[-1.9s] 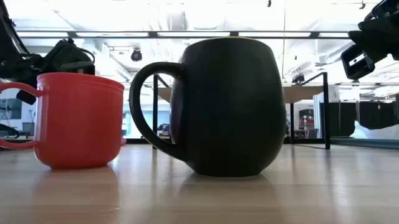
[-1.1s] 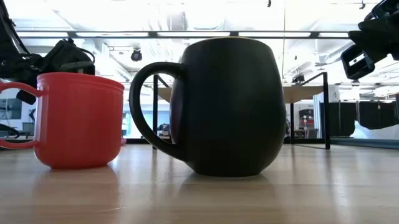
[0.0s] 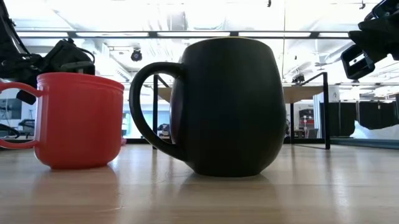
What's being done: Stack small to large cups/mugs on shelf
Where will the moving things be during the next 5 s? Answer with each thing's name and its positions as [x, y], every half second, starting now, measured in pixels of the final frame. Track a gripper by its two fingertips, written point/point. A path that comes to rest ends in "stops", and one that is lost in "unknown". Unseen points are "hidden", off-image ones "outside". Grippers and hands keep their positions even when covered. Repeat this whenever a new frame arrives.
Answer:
robot's left gripper: [110, 134]/[111, 122] [110, 134]/[111, 122] [110, 134]/[111, 122] [111, 134]/[112, 121] [125, 116]/[128, 102] outside [145, 33]/[139, 22] [172, 4]/outside outside [161, 10]/outside [131, 29]/[130, 20]
robot's right gripper: [355, 29]/[348, 35] [339, 31]/[334, 37] outside outside outside outside outside outside outside outside/[282, 4] outside

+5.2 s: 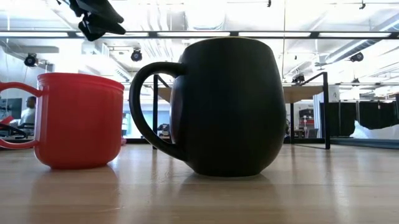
tall black cup: hidden hidden hidden hidden [398, 49] [332, 49] [266, 29] [276, 47] [280, 55] [282, 61] [284, 63]
robot's left gripper: [125, 32]/[123, 22] [117, 35]/[114, 25] [116, 40]/[113, 30] [117, 46]/[115, 38] [116, 44]/[115, 37] [115, 49]/[114, 41] [114, 54]/[114, 46] [116, 63]/[117, 55] [120, 73]/[121, 66] [124, 71]/[126, 65] [125, 70]/[128, 63]
robot's right gripper: outside outside outside outside outside [342, 35]/[342, 35] [278, 20]/[278, 20] [290, 38]/[290, 38] [283, 50]/[283, 50] [290, 55]/[290, 55] [292, 55]/[292, 55]

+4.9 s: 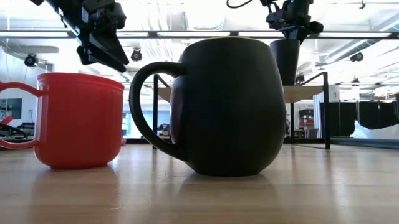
round black mug: [218, 106] [218, 106] [218, 106] [218, 106] [218, 106] [218, 106] [218, 106] [218, 106] [219, 102] [221, 82] [224, 61]
robot's left gripper: [125, 70]/[128, 64] [125, 70]/[128, 64] [125, 70]/[128, 64] [125, 70]/[128, 64] [123, 68]/[124, 60] [123, 67]/[122, 59] [95, 72]/[91, 64] [86, 68]/[83, 60] [81, 71]/[78, 64] [81, 74]/[79, 67] [86, 75]/[85, 70]
robot's right gripper: [292, 56]/[292, 56] [289, 53]/[293, 54] [286, 51]/[292, 53] [287, 39]/[293, 41] outside outside [247, 32]/[267, 44] [245, 61]/[257, 71] [244, 81]/[249, 85] [230, 96]/[230, 96] [230, 68]/[230, 68]

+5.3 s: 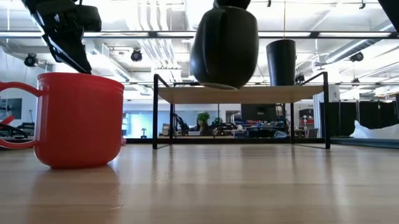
round black mug: [225, 49] [232, 84] [241, 113] [242, 118] [242, 118] [242, 118] [242, 118] [252, 118] [252, 95] [252, 72] [231, 43]
robot's left gripper: [90, 76]/[89, 70] [94, 75]/[94, 70] [94, 75]/[94, 70] [121, 76]/[123, 67] [172, 61]/[179, 53] [214, 64]/[223, 58] [206, 85]/[221, 77] [216, 100]/[231, 92] [215, 106]/[219, 104] [222, 75]/[222, 75] [211, 34]/[211, 34]
robot's right gripper: [223, 43]/[223, 43] [226, 75]/[226, 75] [230, 92]/[228, 92] [235, 58]/[236, 59] outside outside outside outside outside outside outside

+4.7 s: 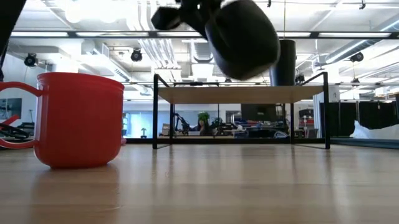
round black mug: [243, 40] [223, 45] [221, 63] [220, 62] [220, 60] [221, 62] [223, 65] [224, 66] [225, 66] [226, 66] [231, 66]
robot's left gripper: [217, 45]/[217, 45] [205, 45]/[205, 45] [208, 64]/[208, 64] [207, 60]/[208, 60] [210, 60]/[210, 59] [212, 59]/[212, 58] [213, 58]/[215, 57] [214, 57]/[217, 55] [203, 49]/[206, 48] [195, 62]/[197, 61] [213, 62]/[216, 60]
robot's right gripper: outside outside outside [250, 35]/[250, 35] [251, 49]/[251, 49] [240, 51]/[240, 51] [241, 49]/[241, 49] [241, 49]/[241, 49] [242, 48]/[242, 48] [255, 30]/[255, 30] [266, 21]/[267, 21]

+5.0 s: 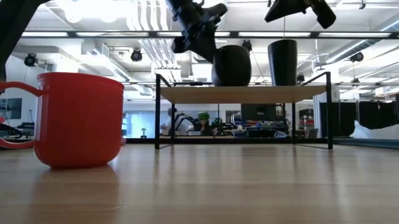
red mug: [72, 120] [72, 120] [72, 120] [72, 120] [72, 120] [72, 120] [72, 120] [72, 119] [65, 112] [90, 116] [90, 116]
robot's left gripper: [213, 62]/[216, 60] [219, 58]/[221, 55] [220, 60]/[223, 58] [211, 51]/[214, 49] [185, 55]/[186, 53] [121, 62]/[124, 59] [85, 68]/[91, 60] [75, 87]/[81, 81] [78, 85]/[82, 81] [98, 69]/[103, 63] [93, 83]/[98, 77]
robot's right gripper: [266, 21]/[267, 21] [273, 19]/[273, 19] [279, 10]/[279, 10] [283, 2]/[283, 2] [283, 5]/[283, 5] [284, 14]/[288, 20] outside/[315, 13] outside outside outside outside

